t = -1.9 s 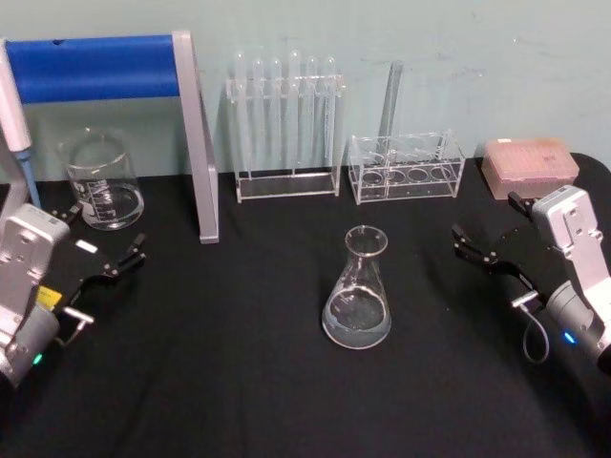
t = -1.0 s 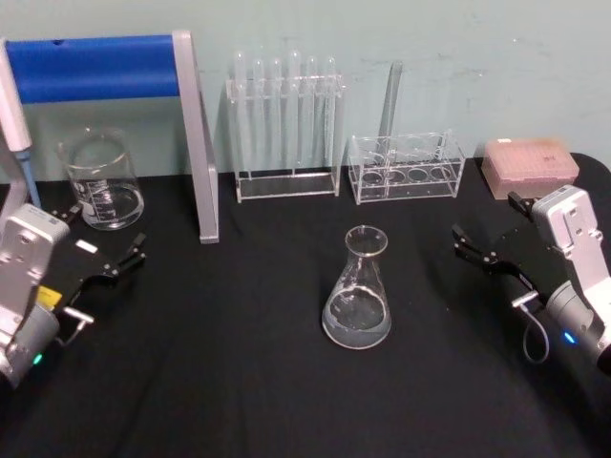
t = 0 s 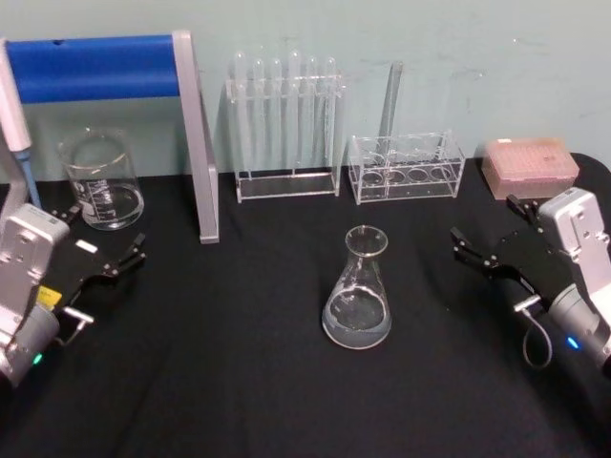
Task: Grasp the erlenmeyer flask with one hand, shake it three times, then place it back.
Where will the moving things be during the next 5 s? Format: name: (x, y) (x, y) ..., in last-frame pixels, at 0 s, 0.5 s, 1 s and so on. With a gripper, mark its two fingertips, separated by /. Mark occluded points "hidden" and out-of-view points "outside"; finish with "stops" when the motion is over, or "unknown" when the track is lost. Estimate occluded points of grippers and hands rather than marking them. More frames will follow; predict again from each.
glass erlenmeyer flask: (358, 293) (358, 293) (358, 293) (358, 293) (358, 293) (358, 293) (358, 293) (360, 292) (363, 286) (368, 275) (373, 264)
robot's right gripper: (458, 232)/(511, 200) (438, 262)/(490, 231) (397, 283)/(446, 251) (360, 285)/(405, 248) (340, 269)/(385, 233) (334, 264)/(379, 229) (337, 261)/(376, 231) (347, 254)/(367, 238) (353, 242)/(375, 226) (366, 214)/(389, 198) (366, 213)/(389, 197)

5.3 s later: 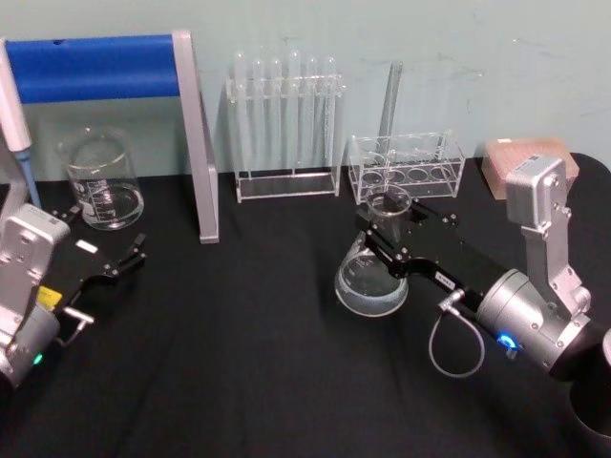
glass erlenmeyer flask: (376, 257) (334, 279) (291, 301) (268, 312) (287, 296) (356, 249) (409, 225) (404, 226) (340, 250) (283, 287) (267, 302)
robot's right gripper: (364, 214)/(387, 198) (319, 229)/(341, 211) (264, 258)/(286, 236) (237, 281)/(258, 256) (266, 255)/(288, 233) (351, 199)/(375, 184) (405, 179)/(430, 167) (398, 181)/(423, 168) (323, 209)/(346, 192) (261, 248)/(283, 226) (236, 269)/(257, 244)

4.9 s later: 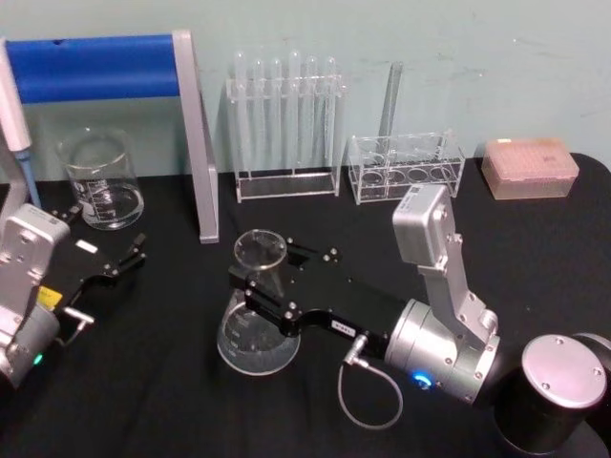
glass erlenmeyer flask: (259, 308) (302, 275) (381, 226) (426, 206) (412, 215) (352, 246) (291, 277) (264, 305) (283, 284) (349, 243) (384, 220)
robot's right gripper: (236, 269)/(257, 244) (287, 231)/(309, 211) (376, 178)/(401, 165) (428, 159)/(454, 148) (410, 168)/(435, 156) (332, 196)/(356, 179) (272, 237)/(294, 215) (240, 267)/(261, 242) (264, 244)/(286, 221) (341, 190)/(364, 173) (395, 170)/(419, 157)

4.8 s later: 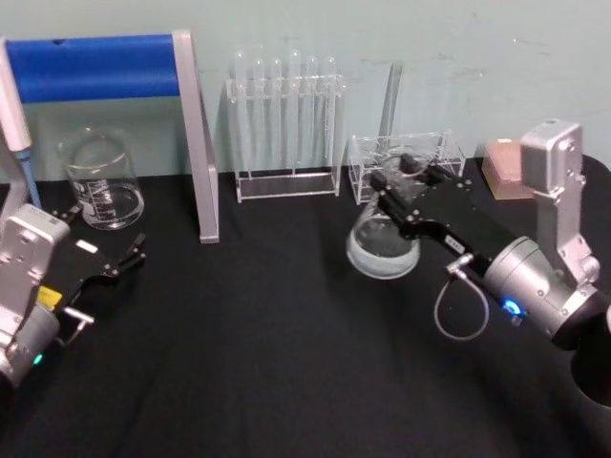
glass erlenmeyer flask: (389, 218) (377, 224) (365, 230) (350, 240) (334, 259) (327, 279) (322, 295) (320, 306) stops
robot's right gripper: (379, 174)/(404, 161) (401, 170)/(426, 157) (372, 181)/(396, 166) (336, 198)/(360, 182) (320, 217)/(343, 200) (312, 240)/(334, 222) (308, 256)/(329, 238) (305, 268)/(326, 250) (304, 272)/(325, 255) (304, 273)/(325, 255) (296, 281)/(334, 248)

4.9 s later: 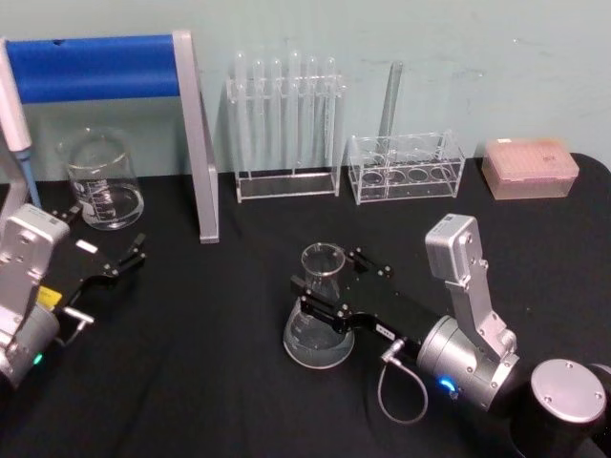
robot's right gripper: (297, 279)/(332, 250) (293, 284)/(338, 246) (306, 299)/(349, 258) (349, 314)/(391, 271) (418, 253)/(470, 226) (428, 231)/(485, 208) stops

